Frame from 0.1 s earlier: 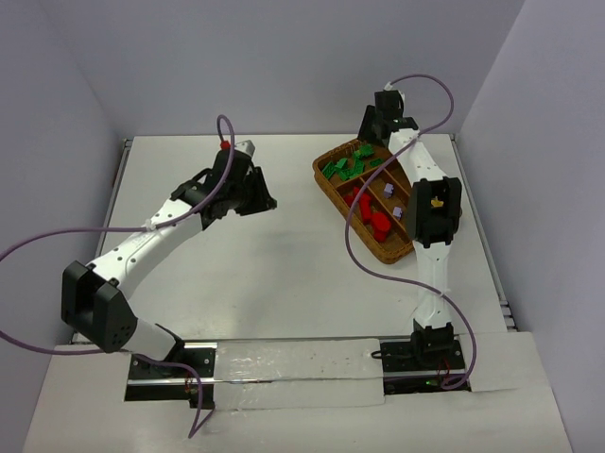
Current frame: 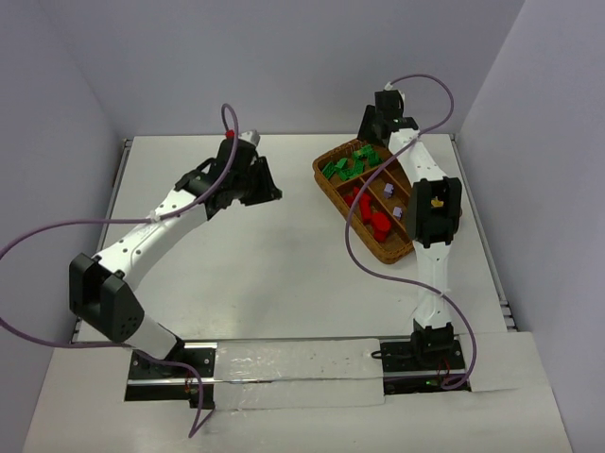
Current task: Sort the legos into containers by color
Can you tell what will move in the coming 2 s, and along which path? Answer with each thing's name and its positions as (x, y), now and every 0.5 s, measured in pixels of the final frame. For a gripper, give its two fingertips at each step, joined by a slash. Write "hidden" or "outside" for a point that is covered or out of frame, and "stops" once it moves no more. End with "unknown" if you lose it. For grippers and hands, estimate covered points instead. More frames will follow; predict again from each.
small green lego piece: (278, 195) (318, 170) (342, 162) (345, 171) (345, 173)
robot's left gripper: (270, 197)/(279, 195) (312, 156)/(320, 155) (337, 159)/(345, 157) (341, 166)/(348, 164) (336, 164)/(355, 160)
robot's right gripper: (362, 139)/(379, 143) (369, 137)/(389, 143) (376, 165)/(397, 171) (380, 167)/(402, 174) (380, 173)/(403, 180)

